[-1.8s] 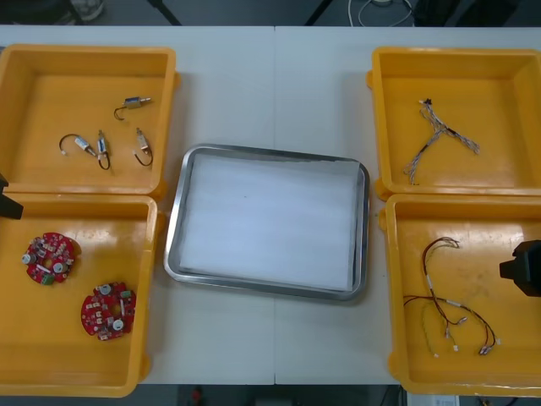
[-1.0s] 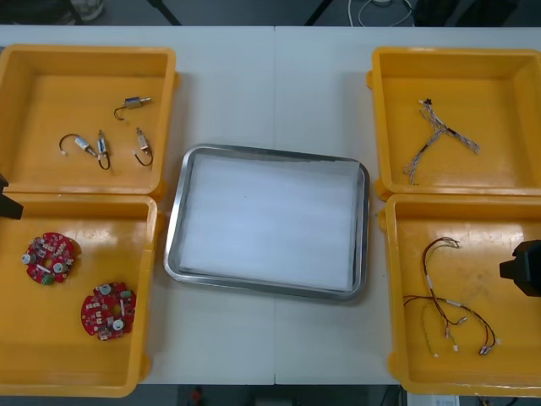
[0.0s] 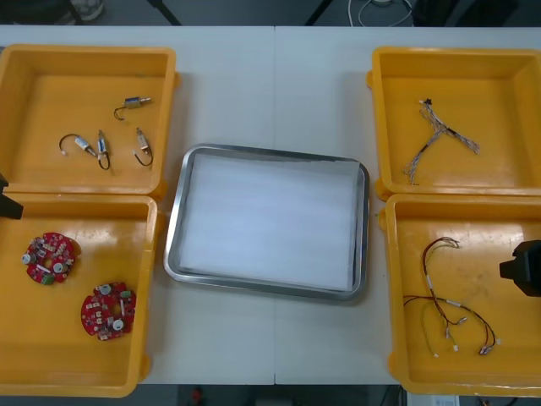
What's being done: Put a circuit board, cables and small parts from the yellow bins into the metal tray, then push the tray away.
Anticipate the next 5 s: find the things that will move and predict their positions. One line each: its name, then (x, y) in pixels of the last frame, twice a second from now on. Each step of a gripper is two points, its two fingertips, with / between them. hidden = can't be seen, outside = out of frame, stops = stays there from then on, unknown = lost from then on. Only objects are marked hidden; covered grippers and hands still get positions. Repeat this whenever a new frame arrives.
round red circuit board: (49, 258) (49, 258) (49, 258) (49, 258) (49, 258) (49, 258) (49, 258) (47, 261) (46, 264) (44, 266) (33, 266)
robot's left gripper: (20, 214)/outside (20, 214)/outside (20, 214)/outside (20, 214)/outside (20, 225)/outside (32, 226)/(2, 229) (54, 246)/(26, 248) (69, 250)/(43, 253) (73, 266)/(47, 269) (64, 267)/(56, 268) (62, 267)/(54, 268)
robot's right gripper: (502, 272)/(536, 275) (502, 272)/(536, 275) (502, 272)/(536, 275) (502, 272)/(536, 275) (510, 268)/outside (509, 300)/outside (477, 295)/(503, 285) (463, 308)/(487, 296) (460, 313)/(484, 301) (454, 309)/(478, 297) (466, 309)/(466, 309)

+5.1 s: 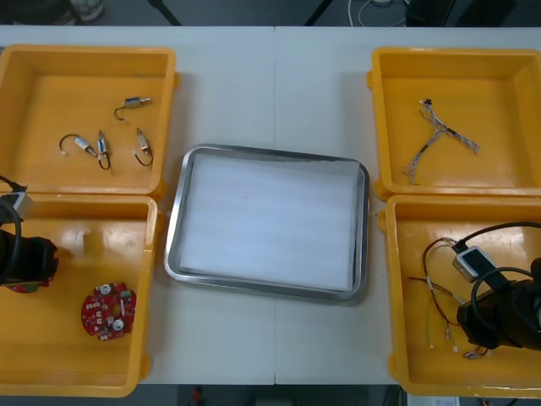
round red circuit board: (30, 266) (0, 235) (71, 233) (142, 231) (200, 238) (217, 241) stops
red, black and yellow cable: (454, 310) (475, 301) (484, 275) (493, 249) (502, 234) (502, 228) (498, 227) (479, 226) (442, 223) (388, 224) (336, 234)
robot's left gripper: (53, 267)/(44, 268) outside (90, 215)/(79, 214) (170, 233)/(160, 231) (231, 248)/(222, 246) (242, 251)/(233, 249) (245, 251)/(233, 248) (249, 251)/(223, 245) (221, 211)/(191, 208) (174, 131)/(143, 137) (110, 119)/(81, 128)
robot's right gripper: (468, 314)/(468, 313) (498, 304)/(498, 304) (504, 265)/(505, 265) (521, 248)/(521, 248) (534, 237)/(534, 236) (537, 226)/(538, 226) (531, 227)/(531, 226) (527, 227)/(527, 226) (481, 218)/(481, 218) (422, 216)/(422, 215) (344, 225)/(344, 224)

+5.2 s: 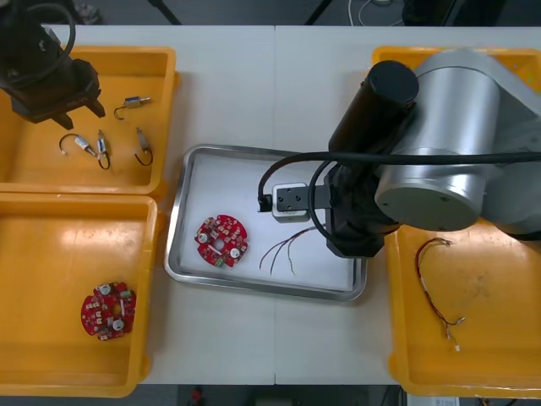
red, black and yellow cable: (320, 239) (302, 244) (297, 248) stops
small silver solenoid with hooked wire: (80, 145) (80, 145) (80, 145) (80, 144) (81, 144) (81, 143) (81, 136) (80, 124) (91, 116) (149, 127) (205, 169)
robot's left gripper: (102, 115)/(74, 126) (94, 118)/(69, 130) (91, 127)/(67, 140) (90, 134)/(67, 146) (94, 134)/(71, 145) (95, 142)/(75, 153) (90, 145)/(84, 149) (79, 131)/(71, 134) (102, 116)/(93, 117) (163, 135)/(154, 136) (219, 176)/(211, 176)
robot's right gripper: (333, 226)/(333, 226) (315, 230)/(315, 230) (316, 245)/(316, 244) (313, 259)/(314, 232) (329, 247)/(331, 216) (341, 201)/(348, 169) (418, 161)/(434, 133) (463, 151)/(485, 130) (490, 152)/(515, 136) (502, 140)/(527, 128) (498, 120)/(519, 104)

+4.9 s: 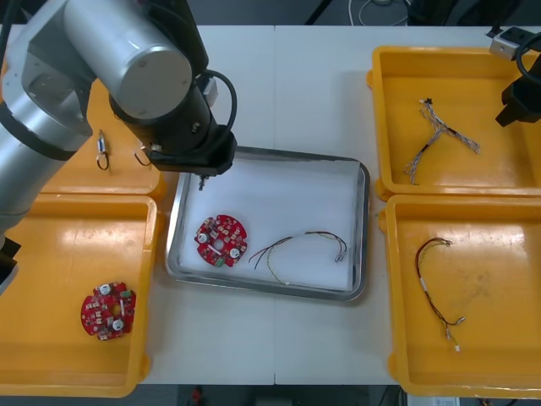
small silver solenoid with hooked wire: (202, 166) (217, 182) (219, 188) stops
white and black wire bundle: (448, 129) (448, 129) (448, 129) (448, 129) (448, 129) (449, 122) (466, 115) (458, 103) (425, 97) (359, 122) (335, 156)
robot's left gripper: (213, 174)/(205, 173) (227, 189)/(219, 188) (229, 195)/(222, 194) (238, 196)/(213, 193) (231, 180)/(203, 177) (187, 138)/(156, 140) (110, 118)/(79, 116) (94, 121)/(64, 122) (112, 125)/(86, 130) (113, 136)/(87, 140) (112, 148)/(87, 152)
robot's right gripper: (500, 123)/(522, 108) (493, 114)/(512, 98) (464, 131)/(482, 117) (452, 141)/(469, 127) (455, 142)/(468, 131) (461, 133)/(461, 133) (478, 127)/(478, 126) (482, 111)/(482, 111) (442, 100)/(442, 100) (374, 128)/(374, 128) (329, 174)/(330, 173)

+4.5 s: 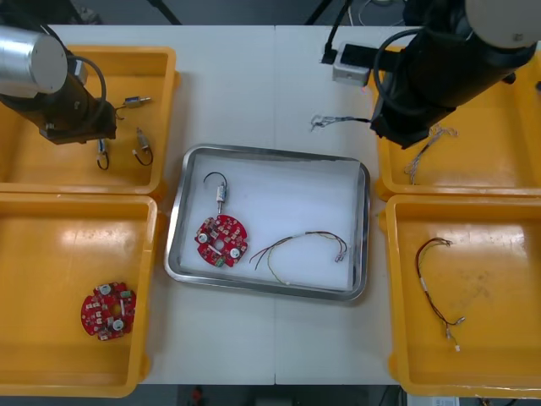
white and black wire bundle: (359, 122) (335, 156) (311, 189) (303, 203) stops
small silver solenoid with looped wire: (102, 149) (102, 149) (101, 149) (100, 148) (87, 136) (80, 126) (134, 135) (193, 149) (215, 168) (238, 188) (238, 193)
robot's left gripper: (113, 136)/(87, 140) (112, 148)/(87, 152) (110, 151)/(97, 153) (108, 152)/(100, 153) (98, 139)/(89, 140) (88, 131)/(78, 131) (138, 137)/(128, 137) (214, 154)/(205, 154) (244, 182)/(235, 182) (245, 193)/(237, 192) (255, 195)/(229, 193)
robot's right gripper: (374, 128)/(374, 128) (329, 174)/(330, 173) (322, 195)/(322, 194) (317, 199)/(317, 196) (318, 211)/(321, 185) (345, 204)/(350, 176) (385, 160)/(405, 137) (453, 166)/(483, 155) (513, 201)/outside (536, 234)/outside (527, 242)/outside

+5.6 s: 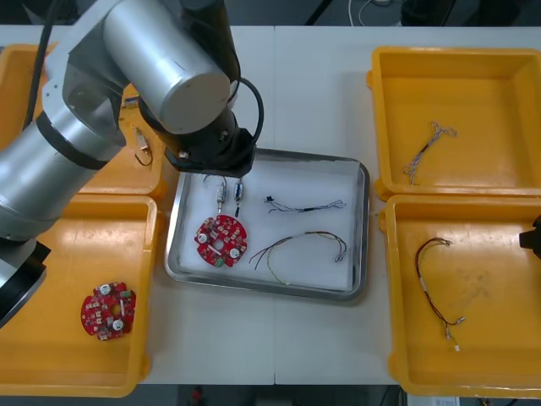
round red circuit board: (221, 241) (221, 241) (221, 241) (221, 241) (221, 241) (221, 241) (221, 241) (222, 236) (227, 232) (229, 214) (232, 184)
red, black and yellow cable: (298, 249) (298, 249) (298, 249) (298, 249) (298, 249) (298, 249) (298, 249) (299, 244) (303, 237) (305, 217) (307, 186)
small silver solenoid with hooked wire: (219, 190) (219, 190) (219, 190) (219, 190) (219, 190) (219, 190) (219, 190) (220, 186) (222, 183) (222, 167) (226, 140)
white and black wire bundle: (305, 206) (305, 206) (305, 206) (305, 206) (305, 206) (305, 206) (305, 206) (305, 203) (307, 195) (307, 176) (308, 148)
small silver solenoid with looped wire: (238, 194) (238, 194) (238, 194) (238, 194) (238, 194) (238, 194) (238, 194) (239, 189) (242, 185) (242, 168) (245, 140)
metal tray with white liner: (268, 222) (268, 222) (268, 222) (268, 222) (268, 222) (268, 222) (268, 222) (269, 217) (272, 210) (273, 190) (276, 159)
robot's left gripper: (239, 175)/(210, 172) (177, 157)/(147, 151) (84, 173)/(52, 174) (43, 206)/(11, 207) (38, 215)/(5, 215) stops
robot's right gripper: (522, 242)/outside (467, 250)/(497, 241) (394, 261)/(415, 240) (344, 281)/(358, 253) (293, 279)/(300, 249) (262, 295)/(268, 265) (262, 304)/(266, 276) (264, 287)/(265, 278) (273, 279)/(273, 270) (275, 256)/(276, 248) (279, 221)/(280, 214)

